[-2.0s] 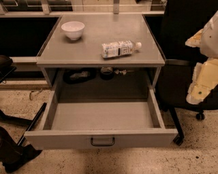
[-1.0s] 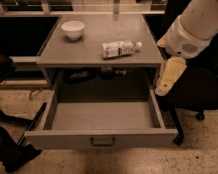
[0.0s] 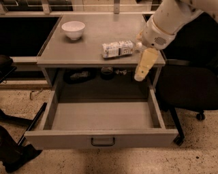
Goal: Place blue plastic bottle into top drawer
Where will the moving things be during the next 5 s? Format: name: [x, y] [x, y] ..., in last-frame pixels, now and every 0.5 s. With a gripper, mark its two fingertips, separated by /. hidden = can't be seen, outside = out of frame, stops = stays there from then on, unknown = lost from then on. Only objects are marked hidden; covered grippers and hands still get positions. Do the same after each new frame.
robot gripper: [138, 79]/[137, 38] [134, 65]/[137, 24] [133, 60]/[137, 19] [129, 60]/[132, 20] [124, 60]/[125, 25] [123, 65]/[121, 35] [123, 66]/[121, 40] [123, 66]/[122, 39] [123, 66]/[123, 35] stops

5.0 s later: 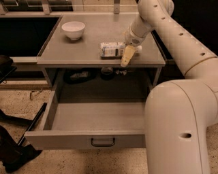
plastic bottle with white and blue label: [120, 50] [120, 50] [120, 50] [120, 50] [120, 51] [120, 48] [123, 40] [119, 46] [118, 48] [120, 60] [121, 71]
robot gripper: [123, 66]/[124, 34] [121, 64]/[121, 33] [120, 63]/[119, 33] [120, 63]/[119, 35] [120, 63]/[119, 39] [120, 59]/[120, 40] [121, 50]/[122, 35] [117, 57]/[119, 39] [115, 59]/[118, 40] [118, 71]/[120, 52] [118, 82]/[121, 63]

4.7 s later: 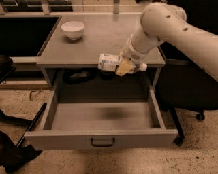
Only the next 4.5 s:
plastic bottle with white and blue label: [121, 65] [121, 75] [117, 89] [113, 104] [112, 109] stops
robot gripper: [118, 75]/[121, 56] [118, 85]/[121, 66] [115, 99]/[117, 81] [111, 113]/[113, 97] [110, 118]/[112, 101] [109, 119]/[111, 103] stops

